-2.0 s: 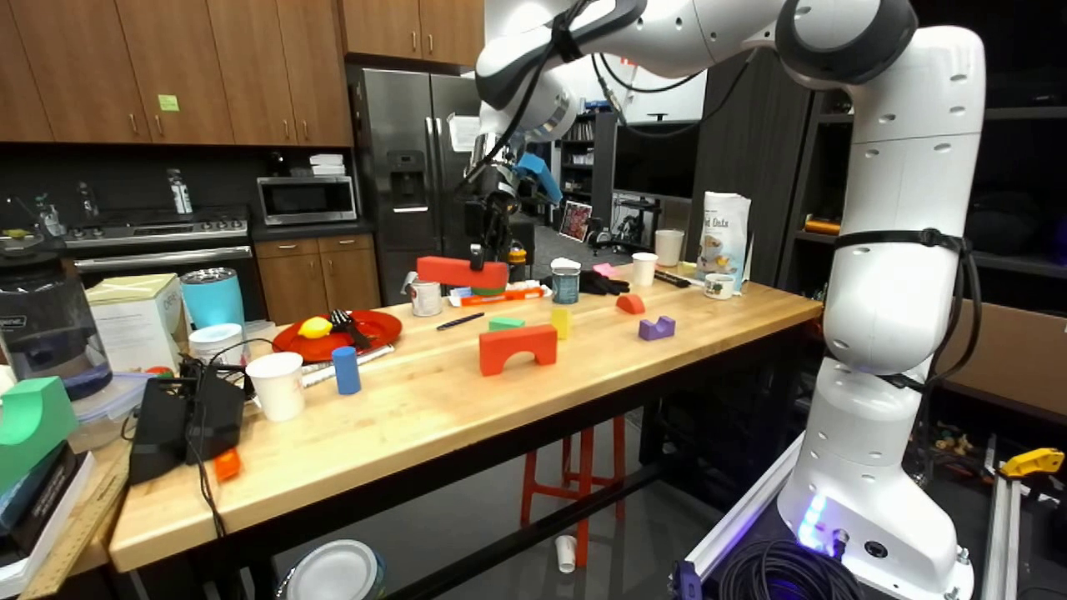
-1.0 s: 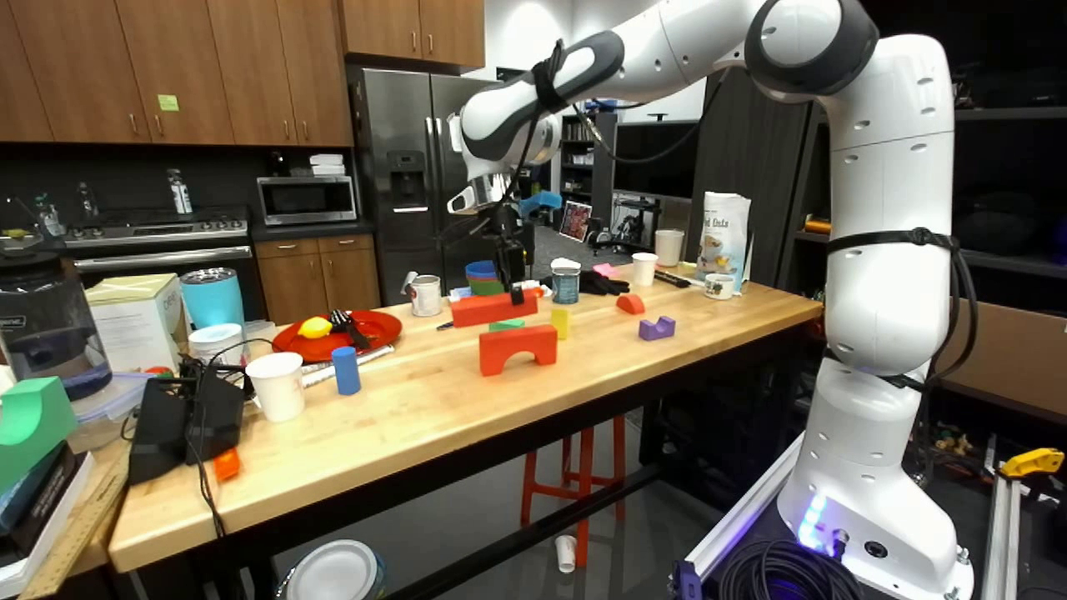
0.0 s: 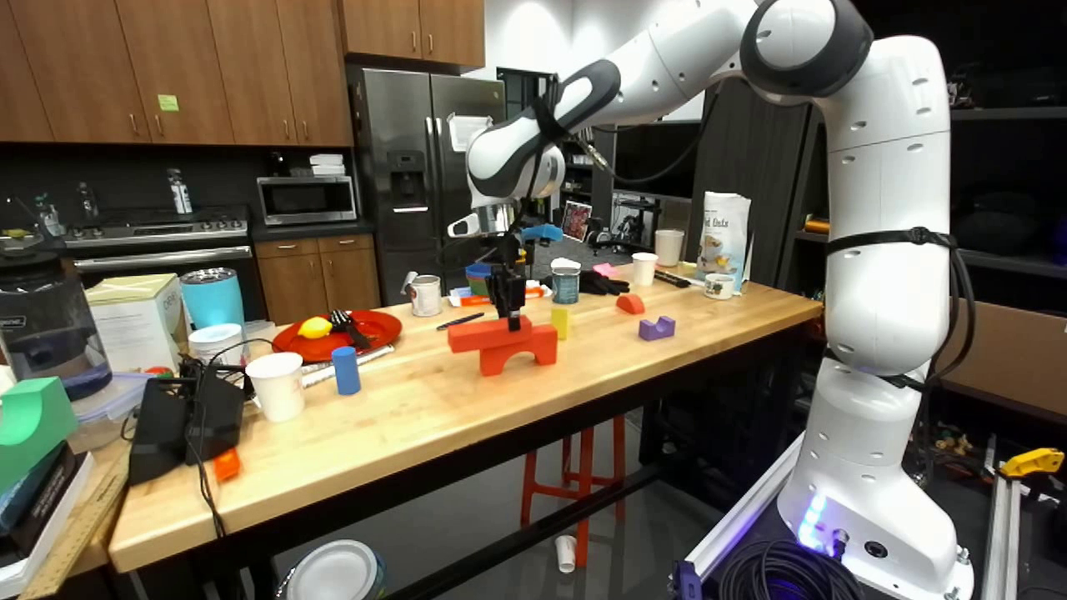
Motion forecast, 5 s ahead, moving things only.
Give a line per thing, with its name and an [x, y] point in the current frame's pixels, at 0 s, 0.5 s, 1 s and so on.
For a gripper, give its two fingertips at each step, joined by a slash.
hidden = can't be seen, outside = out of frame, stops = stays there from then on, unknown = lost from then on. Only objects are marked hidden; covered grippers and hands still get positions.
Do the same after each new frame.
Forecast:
red rectangular foam block: [490, 333] [496, 333] [515, 328] [518, 330] [522, 325] [528, 317] stops
gripper: [507, 329]/[515, 331] [513, 329]/[521, 331] [533, 323]/[540, 326] [536, 323]/[542, 328] [537, 319]/[544, 325] [549, 301]/[555, 308] [548, 312]/[556, 315] stops

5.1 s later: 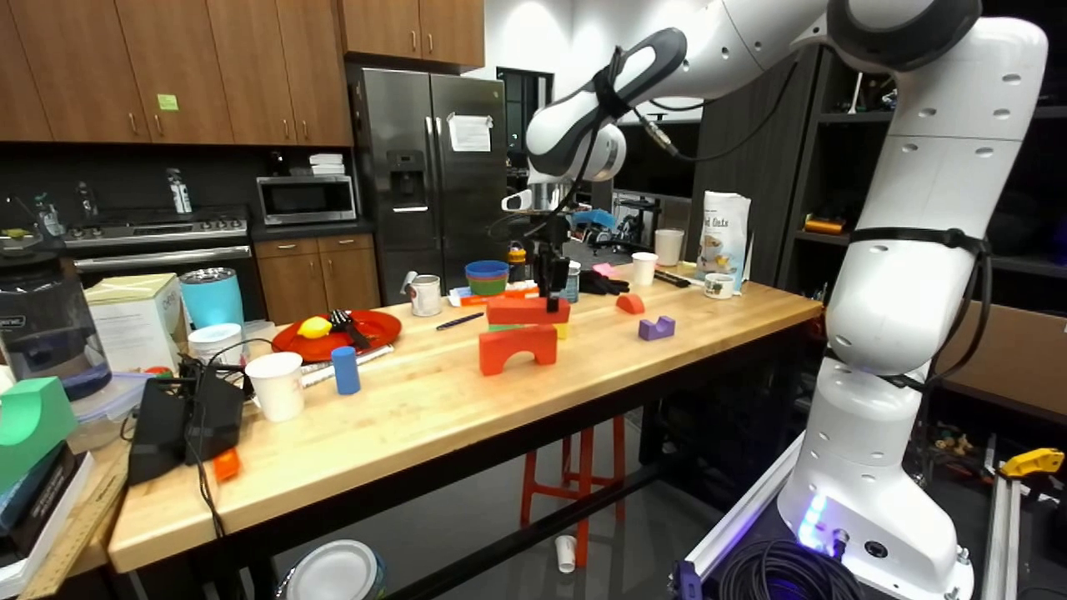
gripper: [545, 310]/[552, 313] [537, 311]/[545, 314] [535, 315]/[543, 318] [532, 313]/[542, 317] [528, 306]/[545, 311] [535, 302]/[551, 309] [546, 297]/[558, 305] [570, 299]/[576, 311] [606, 333]/[610, 353] stops

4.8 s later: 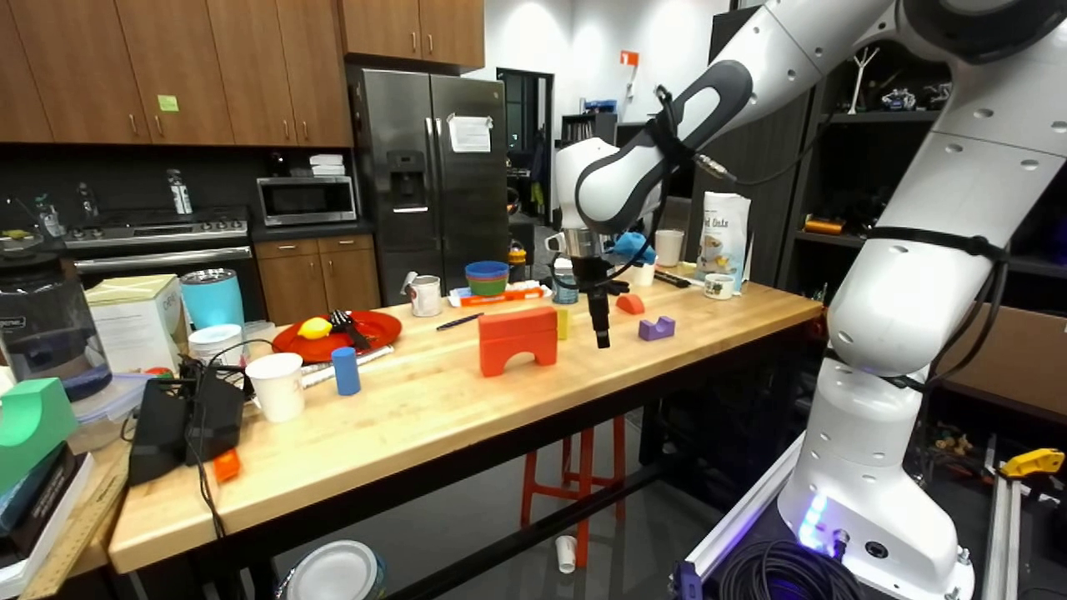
gripper: [602, 328]/[604, 347] [630, 329]/[636, 350] [719, 293]/[731, 320] [715, 278]/[727, 305] [722, 190]/[736, 224] [693, 235]/[701, 269] [675, 246]/[679, 278] [648, 227]/[653, 261] [606, 204]/[612, 241] [610, 228]/[612, 261] [614, 229]/[607, 258]

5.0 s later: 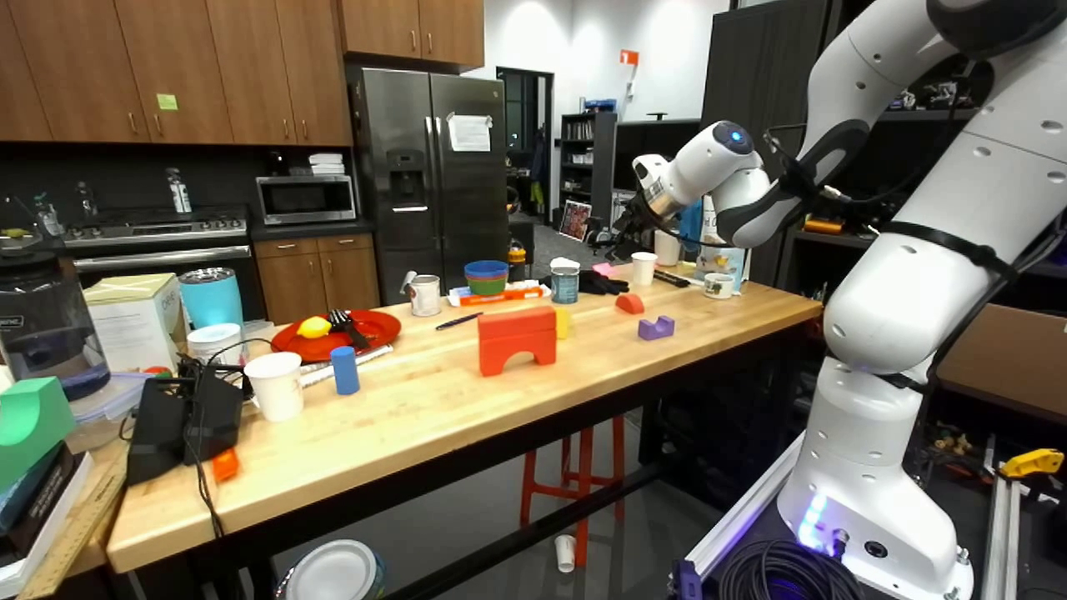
gripper: [614, 229]/[607, 258] [603, 212]/[593, 237] [595, 161]/[577, 177] [595, 161]/[577, 173] [592, 120]/[577, 121] [590, 126]/[576, 123] [569, 164]/[559, 154] [570, 171]/[559, 161] [569, 164]/[559, 159] [561, 123]/[553, 131] [550, 111]/[545, 123]

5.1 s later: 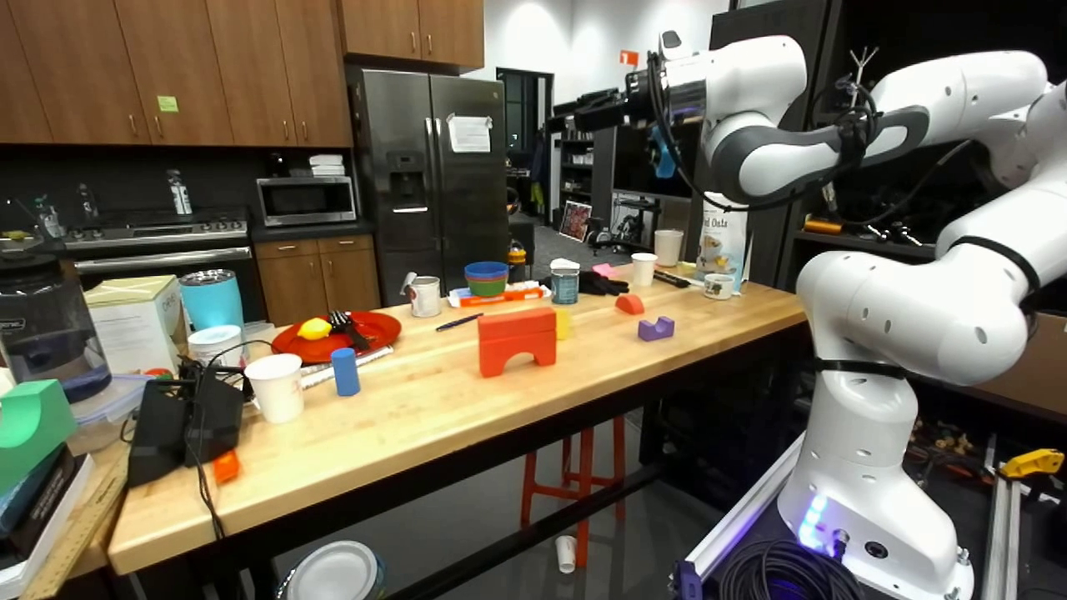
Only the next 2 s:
gripper: [552, 113]/[547, 126] [552, 119]/[546, 127] [556, 131]/[547, 133] [572, 136]/[559, 132] [625, 169]/[611, 153]

